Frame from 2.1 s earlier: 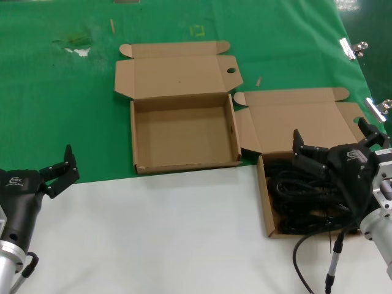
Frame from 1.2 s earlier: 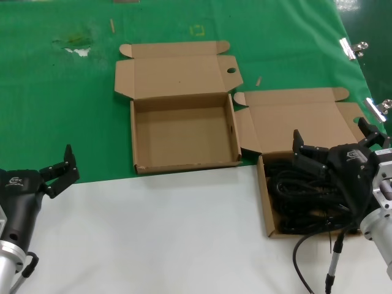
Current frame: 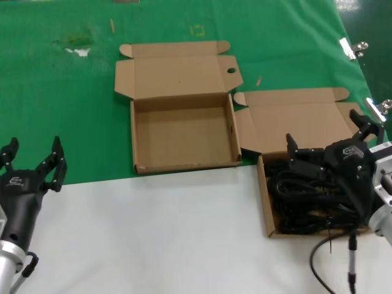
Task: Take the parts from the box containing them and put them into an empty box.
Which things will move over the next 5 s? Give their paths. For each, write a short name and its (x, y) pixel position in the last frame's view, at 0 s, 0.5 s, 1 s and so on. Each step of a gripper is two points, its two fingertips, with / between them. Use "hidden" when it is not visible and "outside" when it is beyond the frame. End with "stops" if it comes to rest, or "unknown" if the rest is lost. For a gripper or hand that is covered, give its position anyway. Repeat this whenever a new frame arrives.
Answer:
bundled black power cord: (317, 194) (317, 194) (317, 194) (317, 194) (317, 194) (317, 194) (317, 194) (311, 176) (282, 137) (213, 129) (188, 132)
robot's left gripper: (14, 139)/(55, 139) (25, 137)/(46, 137) (33, 136)/(39, 136) stops
robot's right gripper: (289, 136)/(349, 113) (289, 178)/(330, 129) (323, 216)/(334, 154) (331, 230)/(332, 169) (331, 229)/(333, 175) (329, 220)/(329, 184) (328, 210)/(328, 192) (326, 183)/(326, 177) (291, 140)/(292, 134) (216, 133)/(217, 127) (191, 136)/(191, 130)

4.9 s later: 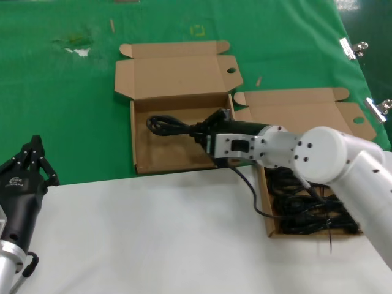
bundled black power cord: (187, 131) (189, 134) (190, 136) stops
robot's left gripper: (34, 136)/(38, 136) (34, 136)/(38, 136) (34, 136)/(38, 136) (34, 136)/(38, 136) (34, 136)/(38, 136) (34, 136)/(38, 136) (31, 136)/(41, 136) (20, 138)/(51, 138) (7, 142)/(61, 141) outside/(67, 145) outside/(68, 146)
robot's right gripper: (193, 135)/(193, 129) (195, 139)/(195, 134) (198, 134)/(199, 122) (216, 128)/(224, 97) (253, 127)/(279, 79) (272, 138)/(307, 85) (267, 135)/(306, 84) (263, 129)/(311, 84) (266, 124)/(321, 87) (276, 123)/(335, 96) (290, 126)/(353, 111)

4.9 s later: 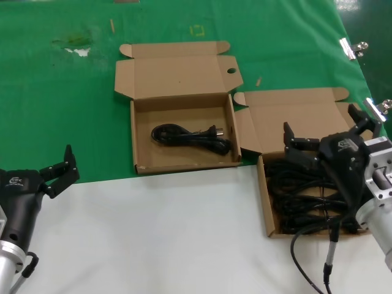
robot's right gripper: (287, 125)/(349, 108) (295, 128)/(358, 117) stops

